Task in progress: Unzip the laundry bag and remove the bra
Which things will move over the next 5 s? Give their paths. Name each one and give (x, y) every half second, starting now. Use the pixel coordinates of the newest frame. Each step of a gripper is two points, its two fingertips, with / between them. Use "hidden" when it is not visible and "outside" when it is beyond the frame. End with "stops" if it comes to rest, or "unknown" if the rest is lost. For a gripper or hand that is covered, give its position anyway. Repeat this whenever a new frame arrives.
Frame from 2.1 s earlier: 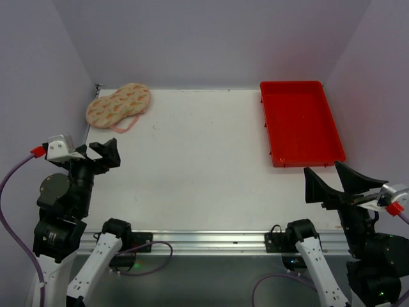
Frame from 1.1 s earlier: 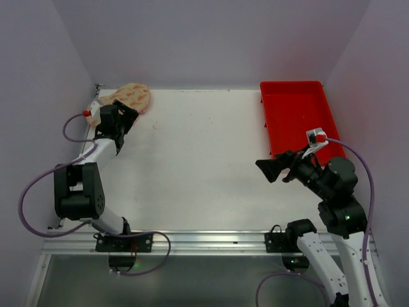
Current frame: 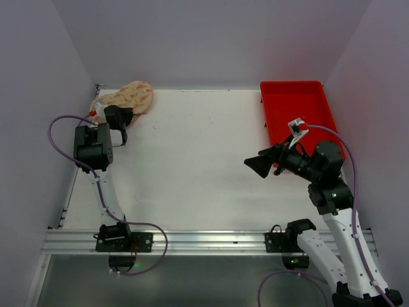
peach floral mesh laundry bag: (123, 102) (193, 130) (220, 169) (221, 171) (219, 166) (213, 152) (213, 144) (211, 145) (206, 148) stops
robot's left gripper: (132, 109)/(132, 109) (188, 129)/(188, 129) (168, 156)/(182, 154) (180, 165)/(193, 161) (192, 191)/(198, 189) (177, 156)/(178, 156) (172, 132)/(188, 130) (182, 177)/(197, 170) (181, 179)/(194, 170) (192, 175)/(202, 167) (207, 171)/(211, 168)
robot's right gripper: (245, 160)/(258, 152) (247, 161)/(260, 153) (241, 166)/(255, 160) (232, 171)/(249, 172) (232, 170)/(249, 173) (234, 168)/(250, 169) (236, 167)/(253, 168) (223, 150)/(239, 152) (203, 169)/(219, 171) (211, 160)/(228, 161) (222, 174)/(240, 173)

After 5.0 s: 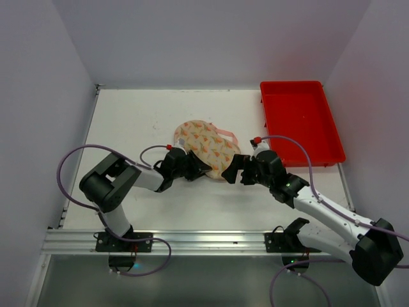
peach floral mesh laundry bag: (207, 148) (207, 148) (206, 146) (207, 145) (207, 145) (206, 145) (205, 146) (204, 143) (203, 142) (208, 150) (216, 156)
robot's left gripper: (207, 171)/(211, 168) (210, 164)/(210, 164) (212, 159)/(212, 159) (212, 158)/(212, 158) (212, 158)/(212, 158) (208, 157)/(208, 157) (195, 162)/(195, 162) (177, 163)/(188, 153) (189, 170)/(192, 166) (183, 169)/(183, 169) (178, 154)/(185, 149)
robot's right gripper: (222, 174)/(240, 173) (220, 179)/(233, 176) (214, 180)/(224, 176) (211, 174)/(219, 171) (213, 170)/(218, 168) (221, 168)/(221, 168) (225, 172)/(225, 172) (200, 179)/(200, 179) (191, 177)/(191, 177) (221, 170)/(221, 170) (211, 178)/(211, 178)

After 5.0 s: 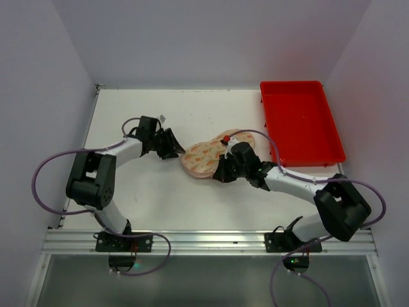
peach floral mesh laundry bag: (216, 155) (213, 169) (210, 166) (198, 152) (194, 147) (193, 142) (198, 147) (202, 155) (197, 156) (191, 158) (191, 158)
robot's left gripper: (179, 155)/(185, 152) (171, 169)/(183, 158) (189, 165)/(189, 165) (169, 157)/(169, 157) (168, 142)/(179, 133) (177, 172)/(189, 161) (188, 169)/(188, 169) (187, 176)/(187, 176) (163, 184)/(176, 176) (164, 149)/(176, 144) (174, 145)/(177, 144)
robot's right gripper: (213, 177)/(213, 177) (187, 174)/(187, 174) (189, 176)/(189, 176) (230, 174)/(230, 174) (208, 179)/(208, 179) (188, 176)/(188, 176) (202, 183)/(202, 183) (227, 179)/(227, 179) (210, 182)/(221, 180) (213, 167)/(231, 163) (220, 169)/(238, 164)

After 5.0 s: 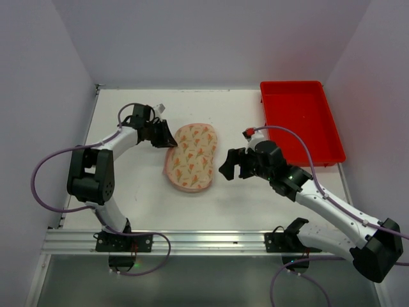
peach floral mesh laundry bag: (191, 158) (192, 158) (204, 160) (213, 162) stops
robot's left gripper: (175, 145)/(177, 145) (180, 146)/(180, 146) (222, 139)/(230, 138) (203, 130)/(220, 126) (130, 142)/(148, 133) (134, 159)/(151, 151) stops
robot's right gripper: (220, 169)/(238, 164) (220, 169)/(239, 164) (234, 160)/(254, 157) (235, 160)/(255, 155) (207, 157)/(223, 154) (197, 168)/(211, 166) (192, 166)/(205, 164) (193, 166)/(202, 165) (198, 165)/(198, 165) (196, 167)/(198, 166) (199, 166)/(204, 166)

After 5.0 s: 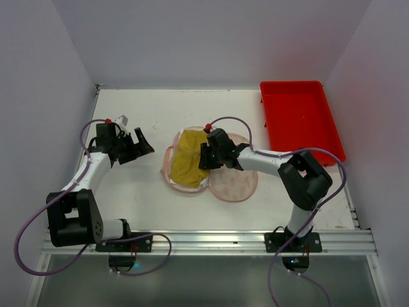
yellow bra: (190, 159) (190, 157) (193, 153) (230, 113) (288, 97) (298, 99) (294, 106) (289, 114) stops
robot's right gripper: (200, 166)/(204, 166) (200, 166)/(201, 166) (198, 153)/(198, 153) (236, 99)/(236, 99) (303, 70)/(303, 70) (305, 82)/(305, 82) (292, 105)/(293, 106) (286, 100)/(301, 112) (214, 137)/(232, 139) (191, 161)/(206, 160) (194, 164)/(196, 164)

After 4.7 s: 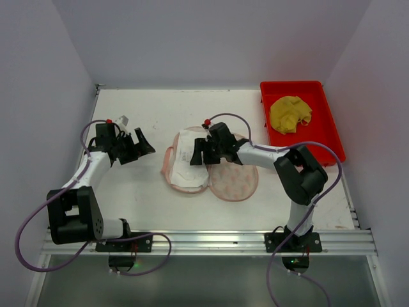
white bra: (191, 159) (188, 161) (196, 120) (232, 124) (269, 131) (296, 140) (301, 142) stops
robot's left gripper: (138, 157)/(154, 150) (138, 157)/(154, 150) (138, 157)/(154, 150) (138, 157)/(154, 150) (139, 157)/(155, 150) (139, 157)/(155, 150) (140, 157)/(156, 150) (153, 161)/(169, 157) (160, 180)/(175, 176) (172, 190)/(178, 188) (184, 197)/(189, 197)
robot's right gripper: (191, 163)/(202, 163) (196, 166)/(196, 166) (206, 115)/(207, 115) (305, 95)/(305, 95) (305, 126)/(305, 126) (301, 141)/(303, 144) (279, 130)/(293, 141) (244, 168)/(259, 173) (245, 179)/(256, 183) (249, 183)/(249, 183) (243, 157)/(243, 157)

